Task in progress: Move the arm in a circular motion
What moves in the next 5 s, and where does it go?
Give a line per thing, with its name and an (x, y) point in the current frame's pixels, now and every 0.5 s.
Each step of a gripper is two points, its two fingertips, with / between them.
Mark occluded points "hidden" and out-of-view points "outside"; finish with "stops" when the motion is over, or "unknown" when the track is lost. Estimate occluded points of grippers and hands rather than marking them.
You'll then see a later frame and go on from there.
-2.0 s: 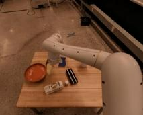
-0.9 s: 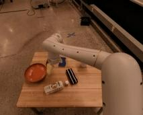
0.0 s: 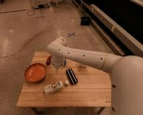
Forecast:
robot's right gripper: (61, 69)/(54, 75) (60, 70)/(53, 76) (67, 73)/(60, 79) (69, 74)/(62, 79) (78, 74)/(71, 78) (83, 71)/(76, 75) (88, 72)/(81, 75) (89, 71)/(82, 73) (91, 70)/(84, 72) (90, 69)/(83, 70) (91, 69)/(84, 71)

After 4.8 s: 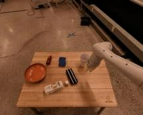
robot's right gripper: (89, 71)/(82, 72) (93, 70)/(86, 71) (91, 70)/(84, 71) (88, 69)/(80, 70) (85, 69)/(78, 70) (84, 67)/(76, 68) (85, 69)/(78, 71) (83, 68)/(76, 69) (84, 69)/(77, 70) (84, 68)/(77, 70) (85, 68)/(75, 71)

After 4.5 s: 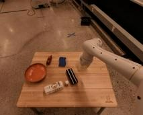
robot's right gripper: (84, 68)/(77, 70) (85, 68)/(75, 71) (85, 62)/(72, 66) (79, 57)/(67, 63) (70, 56)/(62, 62) (72, 59)/(67, 62) (68, 63)/(62, 68) (67, 66)/(62, 71) (70, 68)/(64, 74) (76, 70)/(70, 76) (82, 71)/(76, 76)

